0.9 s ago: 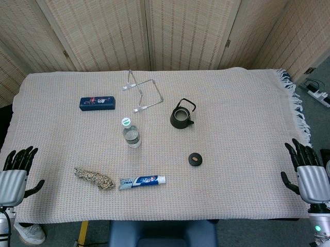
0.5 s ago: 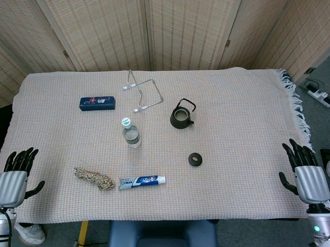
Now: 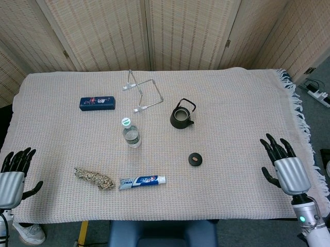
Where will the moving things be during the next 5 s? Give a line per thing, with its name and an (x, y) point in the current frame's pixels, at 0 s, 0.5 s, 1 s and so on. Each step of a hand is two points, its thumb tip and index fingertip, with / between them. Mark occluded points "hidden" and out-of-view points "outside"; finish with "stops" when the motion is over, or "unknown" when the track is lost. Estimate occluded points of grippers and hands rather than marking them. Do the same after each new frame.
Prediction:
round black teapot lid: (195, 160) (195, 160) (195, 160) (195, 160) (195, 160) (196, 160) (192, 143) (187, 126) (182, 115) stops
right robot hand: (263, 168)/(261, 140) (225, 168)/(213, 142) (208, 167)/(194, 144) (199, 168)/(185, 150) (199, 168)/(187, 153) (198, 167)/(188, 154) (193, 151)/(184, 137) (189, 134)/(181, 120) (184, 123)/(176, 109) (180, 121)/(173, 104) (179, 120)/(172, 100)

